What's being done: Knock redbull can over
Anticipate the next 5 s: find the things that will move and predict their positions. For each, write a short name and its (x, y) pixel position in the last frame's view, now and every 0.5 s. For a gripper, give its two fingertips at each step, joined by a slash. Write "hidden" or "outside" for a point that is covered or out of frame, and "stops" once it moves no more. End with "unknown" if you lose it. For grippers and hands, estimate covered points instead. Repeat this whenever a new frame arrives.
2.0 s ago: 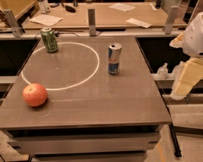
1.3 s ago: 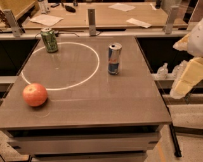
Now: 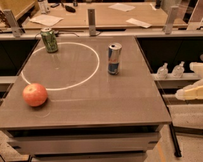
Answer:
robot gripper: (177, 95)/(191, 66) (174, 95)/(187, 66) (171, 95)/(185, 65) (162, 92)/(178, 65) (153, 86)/(170, 62) (145, 84)/(160, 62) (137, 82)/(151, 60) (130, 77)/(144, 56) (123, 74)/(137, 54) (116, 72)/(130, 51) (110, 71)/(124, 50)

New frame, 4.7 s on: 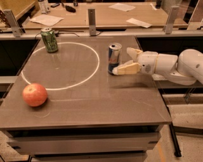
blue and silver Red Bull can: (114, 59) (114, 59) (114, 59) (114, 59) (115, 58) (118, 51) (122, 44) (121, 44) (121, 43) (118, 45) (116, 49)
robot gripper: (114, 72)/(128, 51) (108, 71)/(121, 49) (105, 68)/(115, 52) (103, 66)/(110, 55) (105, 62)/(110, 54) (108, 57)/(112, 47) (112, 52)/(114, 41) (111, 52)/(112, 41) (110, 51)/(111, 40) (108, 52)/(107, 40) (108, 55)/(105, 43)

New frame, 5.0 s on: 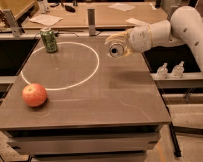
blue and silver Red Bull can: (116, 49) (118, 54) (120, 59) (122, 62) (124, 64) (126, 65) (127, 66) (127, 67) (124, 67) (121, 67) (117, 67)
robot gripper: (108, 55)/(105, 43) (115, 61)/(107, 51) (123, 66)/(109, 58) (126, 68)/(112, 61) (129, 69)/(114, 63) (131, 70)/(117, 65) (132, 71)/(118, 67) (132, 72)/(119, 68) (135, 73)/(116, 65) (141, 74)/(112, 60) (146, 76)/(108, 56)

